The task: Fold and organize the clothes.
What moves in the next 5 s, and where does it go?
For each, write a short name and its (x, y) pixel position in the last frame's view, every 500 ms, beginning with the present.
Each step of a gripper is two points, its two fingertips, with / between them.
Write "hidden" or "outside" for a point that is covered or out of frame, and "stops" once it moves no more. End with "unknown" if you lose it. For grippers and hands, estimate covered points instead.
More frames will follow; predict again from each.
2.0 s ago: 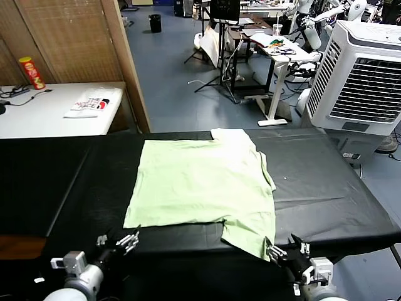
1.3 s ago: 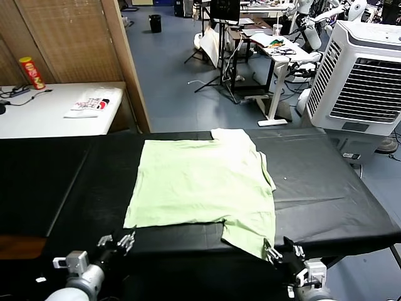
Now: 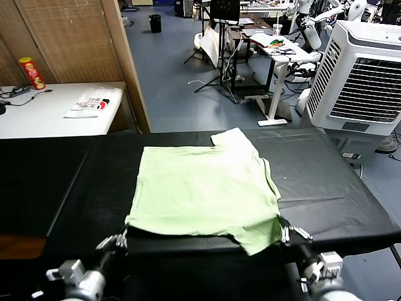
light green polo shirt: (209, 190) (207, 183) (205, 175) (204, 174) (204, 174) (204, 179) (203, 190) (201, 198) (200, 204) stops
robot's left gripper: (130, 220)/(132, 220) (132, 192)/(134, 191) (129, 193)/(131, 192) (119, 197)/(139, 195) (121, 209)/(143, 207) (132, 210)/(134, 210) (124, 221)/(126, 222) (116, 241)/(119, 241) (103, 227)/(129, 229) (116, 176)/(138, 175) (128, 168)/(147, 166)
robot's right gripper: (276, 193)/(274, 193) (269, 183)/(268, 183) (263, 180)/(260, 181) (281, 189)/(259, 195) (273, 203)/(263, 205) (272, 206)/(270, 207) (277, 227)/(275, 228) (282, 240)/(267, 243) (290, 193)/(264, 199) (275, 154)/(254, 156) (260, 154)/(241, 156)

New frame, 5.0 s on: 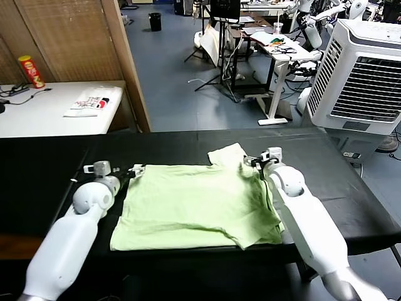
light green polo shirt: (200, 204) (200, 204) (199, 205) (197, 207) (195, 211) (194, 218) (194, 219) (194, 219) (193, 219) (191, 217) (189, 215)
robot's left gripper: (128, 168)/(147, 166) (133, 167)/(145, 166) (140, 165)/(142, 165) (131, 167)/(132, 167) (122, 185)/(124, 186) (118, 208)/(120, 208) (115, 214)/(125, 216) (116, 204)/(137, 203) (119, 203)/(137, 201) (125, 198)/(127, 198) (118, 187)/(130, 187)
robot's right gripper: (260, 154)/(241, 156) (251, 158)/(239, 159) (247, 152)/(245, 152) (260, 155)/(258, 155) (261, 185)/(259, 186) (259, 197)/(257, 198) (272, 189)/(255, 195) (268, 170)/(247, 175) (259, 178)/(243, 181) (255, 178)/(252, 179) (263, 180)/(246, 182)

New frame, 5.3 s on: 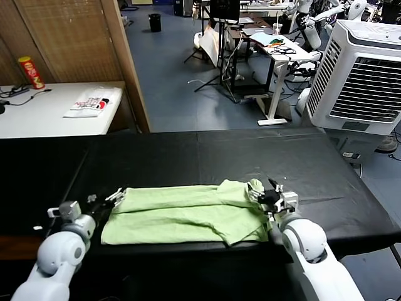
light green polo shirt: (189, 214) (186, 213) (184, 212) (171, 212) (142, 210) (155, 209) (164, 209) (169, 209) stops
robot's left gripper: (107, 190)/(129, 188) (108, 212)/(129, 208) (121, 215)/(126, 214) (103, 211)/(106, 211) (66, 200)/(68, 200) (134, 196)/(136, 196) (180, 191)/(182, 191) (189, 196)/(191, 196) (182, 195)/(203, 193) (134, 196)/(158, 193) (127, 199)/(148, 194)
robot's right gripper: (269, 181)/(248, 184) (264, 183)/(242, 187) (261, 185)/(240, 190) (265, 184)/(243, 188) (263, 187)/(241, 191) (267, 192)/(245, 195) (266, 193)/(243, 196) (263, 192)/(241, 196) (241, 186)/(219, 193) (210, 192)/(190, 204) (213, 183)/(192, 194)

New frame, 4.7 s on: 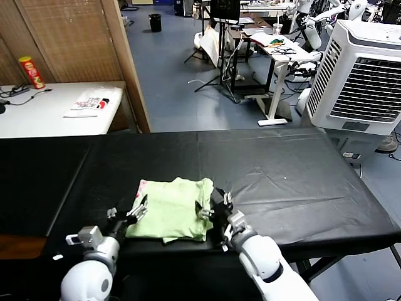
light green polo shirt: (172, 209) (172, 209) (172, 209) (143, 210) (105, 207) (85, 203) (97, 205) (116, 208) (132, 211) (132, 211) (149, 209)
robot's left gripper: (128, 199)/(150, 195) (130, 204)/(148, 197) (140, 205)/(144, 203) (120, 203)/(122, 203) (58, 193)/(61, 193) (45, 180)/(49, 180) (114, 181)/(117, 181) (167, 195)/(185, 197) (160, 193)/(186, 196) (143, 194)/(169, 194) (128, 190)/(155, 189)
robot's right gripper: (214, 188)/(194, 200) (218, 181)/(197, 192) (221, 180)/(199, 190) (235, 181)/(212, 190) (239, 181)/(217, 190) (238, 186)/(215, 194) (245, 187)/(221, 195) (244, 188)/(221, 196) (213, 198)/(192, 202) (175, 214)/(158, 218) (177, 208)/(176, 209)

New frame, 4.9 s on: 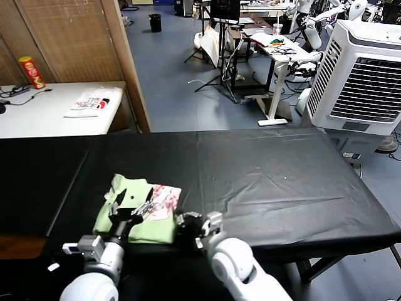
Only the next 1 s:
light green polo shirt: (136, 211) (200, 204) (203, 204)
robot's right gripper: (171, 213)/(169, 213) (229, 199)/(227, 200) (269, 185)/(249, 191)

